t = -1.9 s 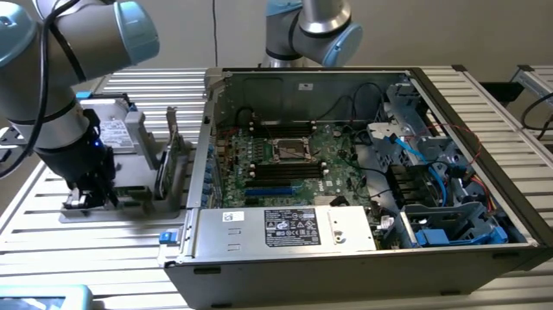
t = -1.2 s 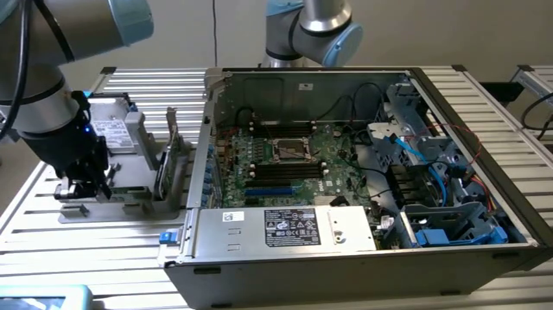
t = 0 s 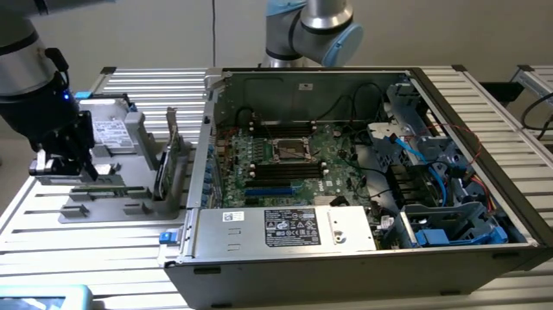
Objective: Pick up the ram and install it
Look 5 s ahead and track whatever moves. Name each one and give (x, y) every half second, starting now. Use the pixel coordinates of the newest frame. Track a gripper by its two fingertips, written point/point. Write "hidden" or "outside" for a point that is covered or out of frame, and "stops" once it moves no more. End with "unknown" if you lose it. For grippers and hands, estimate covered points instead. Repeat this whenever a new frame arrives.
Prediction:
green RAM stick: (81, 179) (76, 169) (74, 160) (74, 152) (77, 139) (85, 131) (95, 124) (110, 119) (127, 117) (146, 116) (164, 115)
gripper: (90, 177)/(89, 179) (87, 169)/(86, 170) (87, 159)/(86, 161) (88, 149)/(87, 151) (91, 138)/(90, 140) (99, 128)/(98, 130) (111, 121)/(110, 122) (126, 116)/(126, 118) (144, 115)/(144, 116) (163, 114)/(162, 116) (182, 114)/(181, 115)

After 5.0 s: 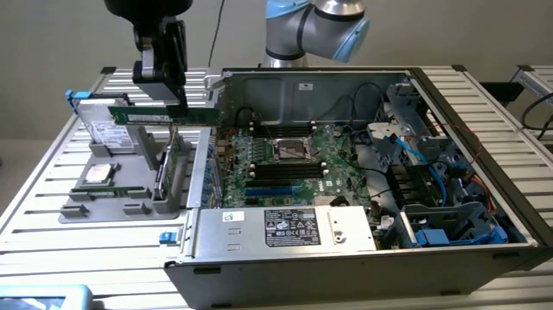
green RAM stick: (164, 115) (184, 115) (204, 115) (225, 115) (238, 111) (255, 107) (269, 105) (280, 103) (286, 102) (291, 100) (292, 98)
gripper: (182, 114)/(181, 115) (200, 113)/(200, 115) (219, 113)/(219, 115) (237, 112)/(237, 114) (253, 109)/(254, 111) (267, 105)/(267, 106) (281, 103)/(281, 104) (296, 102)/(296, 103) (303, 99)/(303, 101) (303, 97)/(304, 99) (303, 93)/(303, 94)

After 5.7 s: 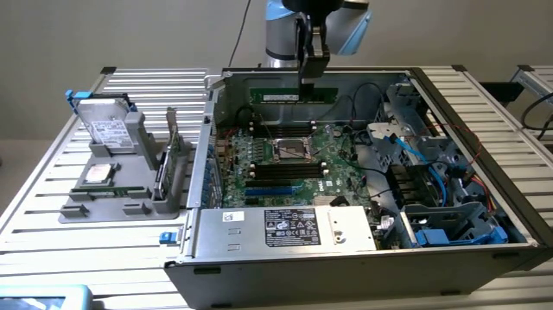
green RAM stick: (294, 96) (293, 96) (293, 96) (293, 96) (293, 98) (293, 100) (292, 103) (292, 105) (292, 107) (291, 108) (291, 113)
gripper: (305, 93)/(305, 94) (305, 93)/(305, 94) (304, 93)/(305, 94) (304, 93)/(305, 94) (304, 94)/(304, 96) (304, 97)/(304, 99) (303, 100)/(304, 102) (303, 102)/(303, 103) (303, 102)/(303, 103) (302, 106)/(303, 107) (302, 110)/(302, 112)

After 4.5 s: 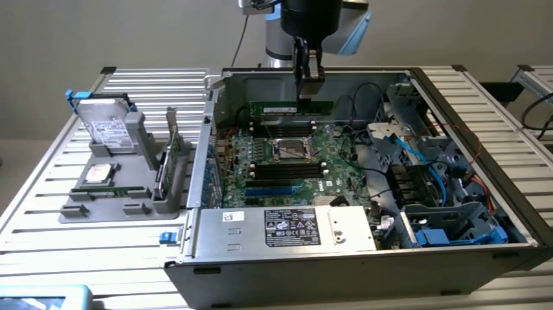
green RAM stick: (291, 108) (291, 113) (291, 116) (290, 119) (290, 118) (289, 119) (289, 122) (291, 127) (291, 131) (291, 135) (291, 138)
gripper: (302, 106)/(303, 107) (302, 110)/(302, 112) (301, 115)/(301, 116) (301, 117)/(301, 118) (300, 117)/(301, 118) (300, 118)/(300, 119) (300, 121)/(300, 122) (301, 125)/(301, 126) (301, 130)/(302, 132) (301, 134)/(301, 136) (301, 137)/(301, 138)

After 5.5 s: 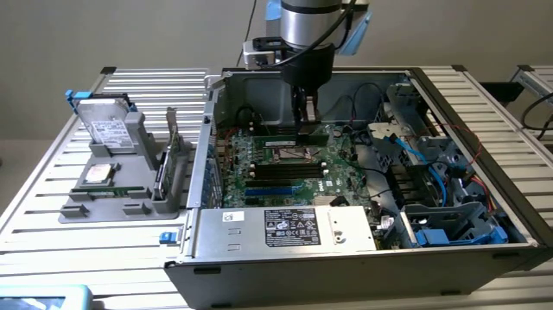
green RAM stick: (290, 141) (290, 144) (290, 147) (290, 150) (290, 152) (290, 154) (290, 156) stops
gripper: (300, 140)/(301, 141) (300, 144)/(300, 145) (300, 147)/(300, 148) (300, 149)/(300, 151) (300, 152)/(300, 153) (300, 153)/(300, 155) (300, 155)/(300, 156) stops

